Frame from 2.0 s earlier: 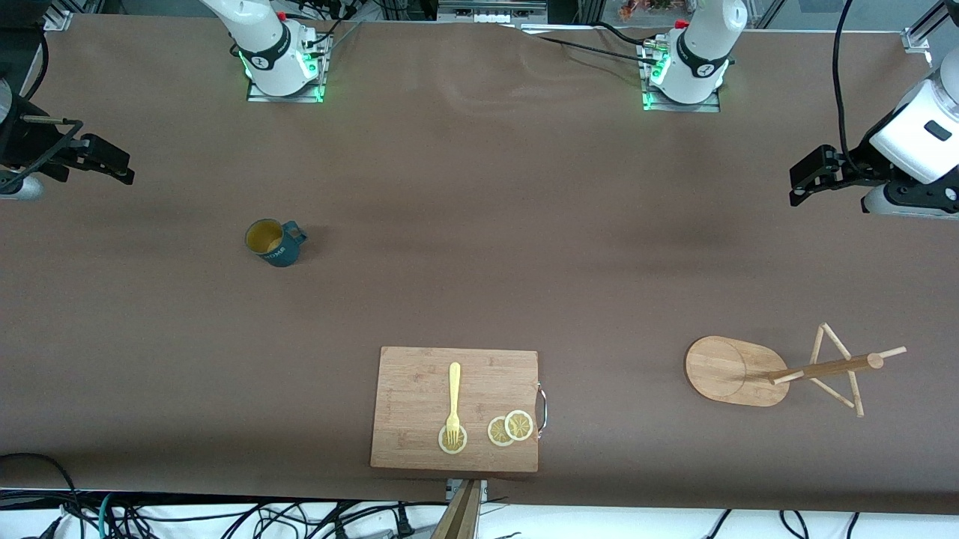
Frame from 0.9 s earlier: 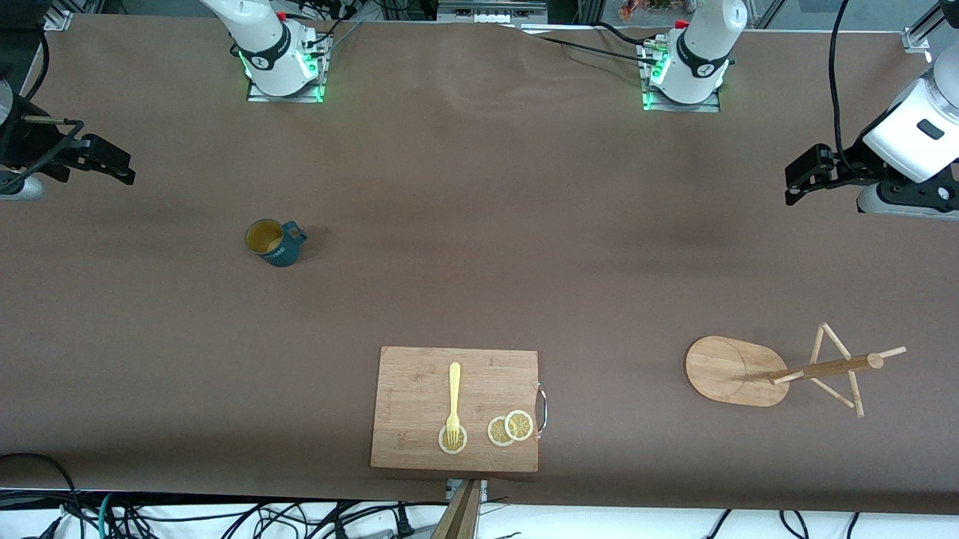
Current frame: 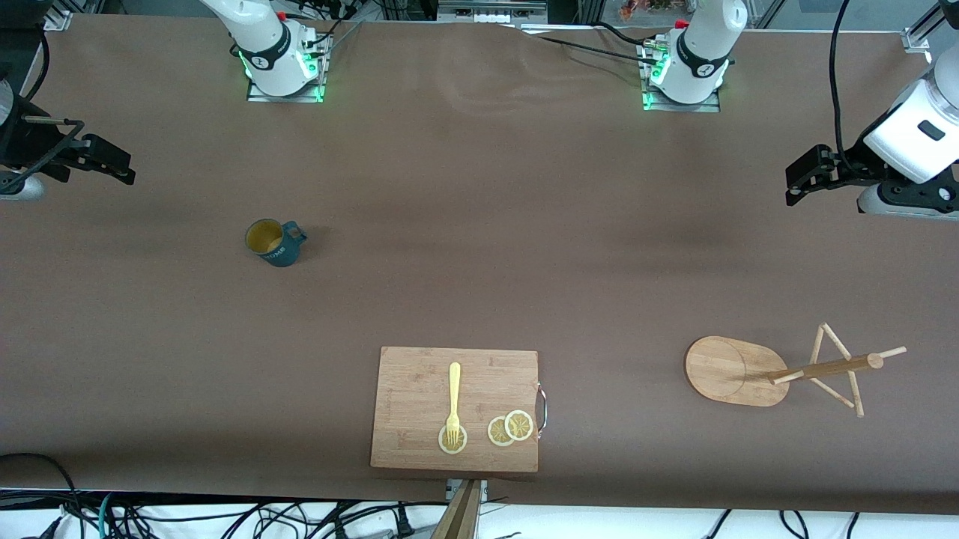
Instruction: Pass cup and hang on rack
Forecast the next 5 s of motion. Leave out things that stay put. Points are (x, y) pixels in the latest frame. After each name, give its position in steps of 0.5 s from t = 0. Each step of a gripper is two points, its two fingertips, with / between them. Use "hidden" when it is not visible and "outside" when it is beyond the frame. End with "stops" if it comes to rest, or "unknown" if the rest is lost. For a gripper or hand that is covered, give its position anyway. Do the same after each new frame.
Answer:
teal mug with yellow interior: (274, 243) (274, 243) (274, 243) (274, 243) (274, 243) (274, 243) (274, 243) (274, 243) (292, 241) (319, 238) (358, 234)
robot's right gripper: (70, 177)/(130, 179) (70, 177)/(130, 179) (84, 169)/(142, 172) (160, 200)/(212, 197) (196, 224)/(241, 221) (214, 232)/(257, 228) (221, 241)/(263, 236) (240, 247)/(262, 244) (250, 245)/(252, 245) (253, 244)/(255, 243) (328, 230)/(330, 230)

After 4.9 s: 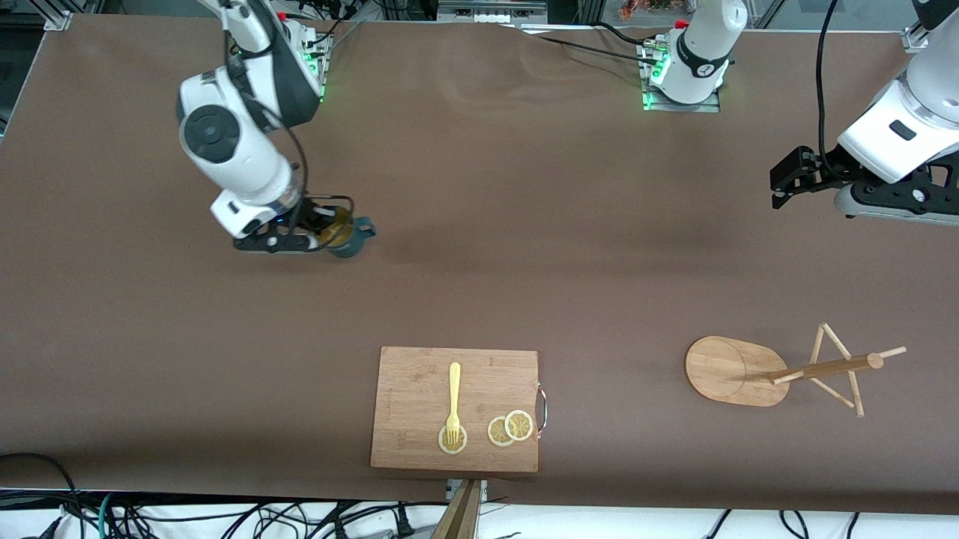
teal mug with yellow interior: (343, 235) (455, 225) (493, 231) stops
robot's left gripper: (777, 202)/(844, 210) (776, 202)/(843, 210) (776, 202)/(843, 210) (776, 202)/(843, 210) (767, 196)/(834, 207) (698, 186)/(762, 203) (684, 216)/(738, 231) (658, 224)/(698, 247) (637, 214)/(659, 249) (605, 205)/(608, 244) (560, 199)/(557, 239)
robot's right gripper: (316, 231)/(318, 231) (429, 216)/(431, 216) (473, 222)/(475, 223) (472, 225)/(485, 229) (434, 225)/(475, 241) (350, 235)/(396, 251) (252, 223)/(305, 233) (134, 200)/(191, 200) (62, 170)/(120, 172) (57, 162)/(116, 166) (49, 160)/(107, 165)

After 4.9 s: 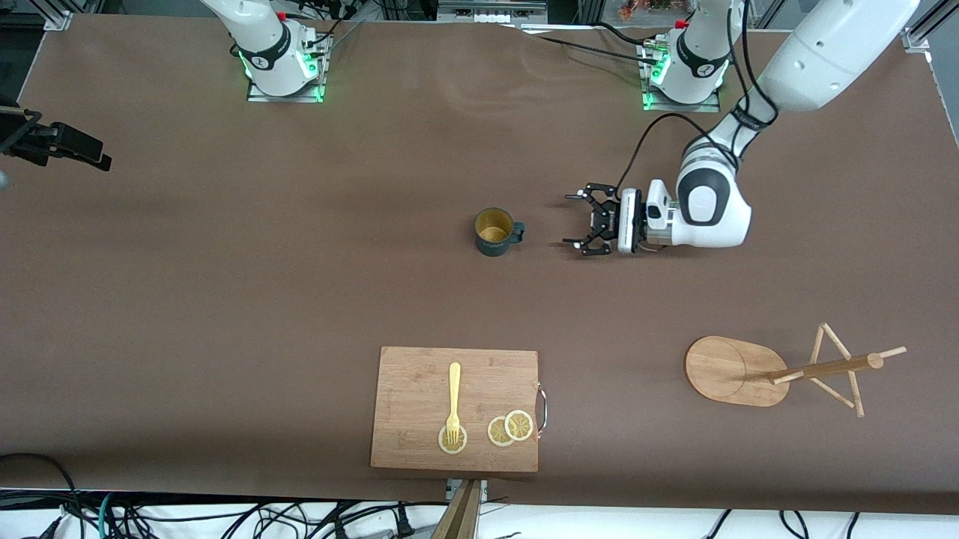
teal mug with yellow interior: (496, 232) (496, 232) (497, 233) (530, 250) (564, 267) (614, 269) (680, 256) (745, 245) (795, 261) (814, 283) (817, 311)
robot's left gripper: (565, 199)/(563, 239) (527, 205)/(523, 242) (510, 216)/(507, 247) (506, 233)/(506, 241) (539, 256)/(540, 265) (635, 257)/(636, 267) (719, 228)/(718, 237) (759, 230)/(756, 237) (813, 244)/(807, 249) (834, 268)/(827, 269) (837, 295)/(830, 295)

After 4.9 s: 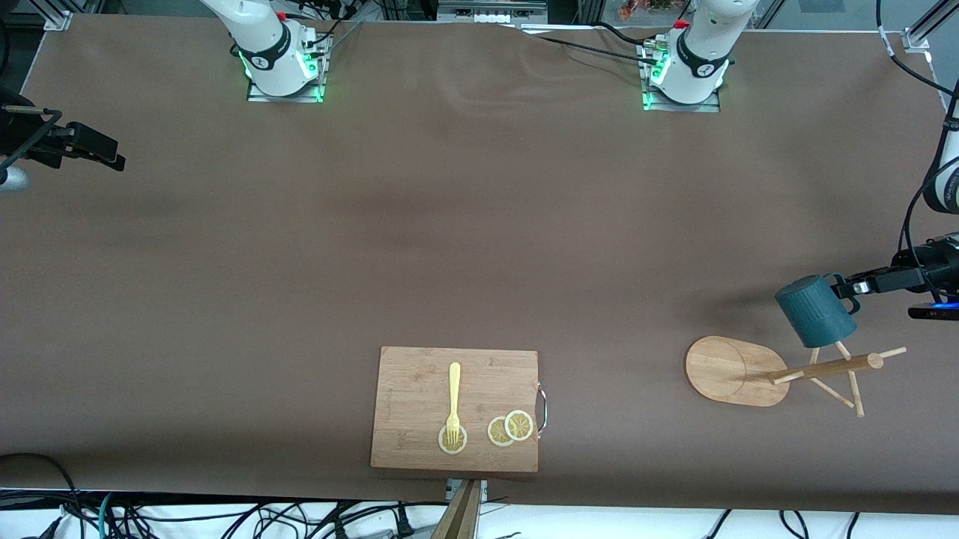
teal mug with yellow interior: (817, 310) (817, 318) (818, 326) (817, 333) stops
robot's left gripper: (836, 292)/(828, 292) (843, 313)/(835, 312) (841, 317)/(832, 317) (855, 324)/(831, 322) (872, 321)/(838, 318) (896, 296)/(879, 297) (943, 258)/(949, 264) (933, 228)/outside (850, 208)/(905, 222) (760, 177)/(822, 187) (747, 195)/(807, 198)

